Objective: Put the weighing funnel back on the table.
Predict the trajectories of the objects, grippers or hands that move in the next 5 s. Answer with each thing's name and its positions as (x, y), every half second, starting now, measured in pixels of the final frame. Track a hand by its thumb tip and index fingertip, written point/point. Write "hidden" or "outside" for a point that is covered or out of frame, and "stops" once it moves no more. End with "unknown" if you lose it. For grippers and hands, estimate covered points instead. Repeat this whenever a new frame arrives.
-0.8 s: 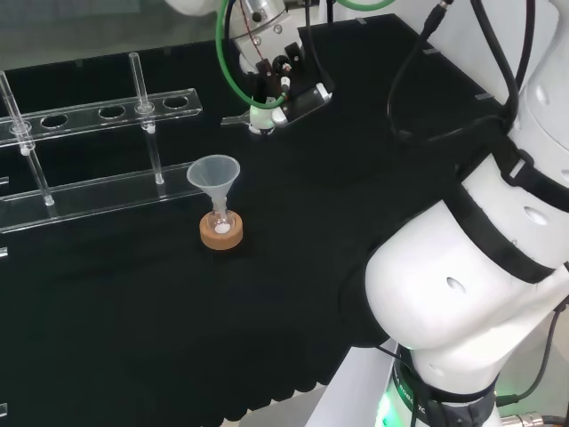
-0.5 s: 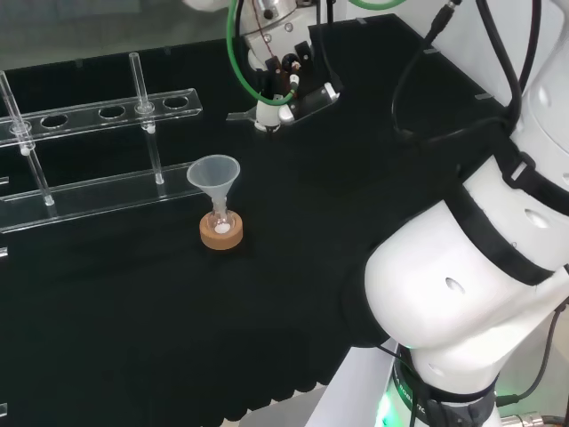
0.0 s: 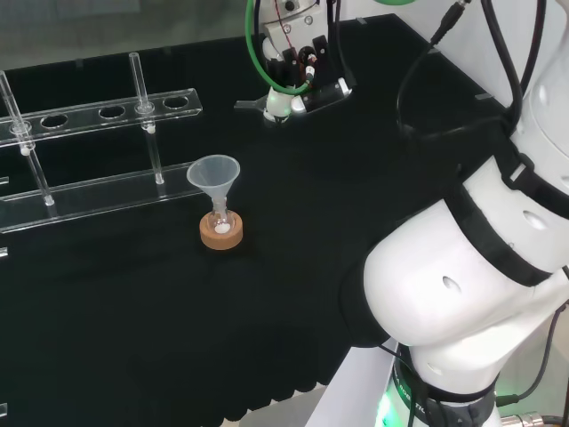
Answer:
clear glass weighing funnel: (262, 104) (266, 102) (267, 104) (267, 108) (267, 125) (263, 136) (260, 145) (257, 154) (254, 157) stops
robot hand: (276, 118)/(274, 100) (279, 116)/(277, 98) (280, 116)/(278, 99) (280, 119)/(278, 103) (279, 134)/(277, 120) (275, 145)/(273, 131) (271, 152)/(270, 140) (267, 160)/(267, 149) (263, 164)/(263, 152) stops

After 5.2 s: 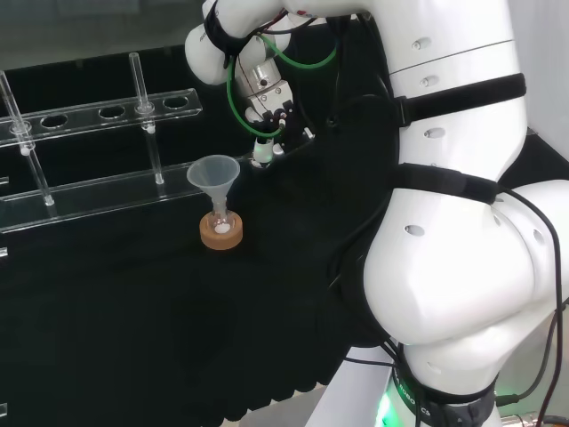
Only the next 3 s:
robot hand: (260, 165)/(260, 154) (260, 166)/(260, 155) (260, 168)/(260, 156) (261, 167)/(262, 154) (260, 167)/(262, 153) (260, 157)/(266, 142) (264, 139)/(271, 123)

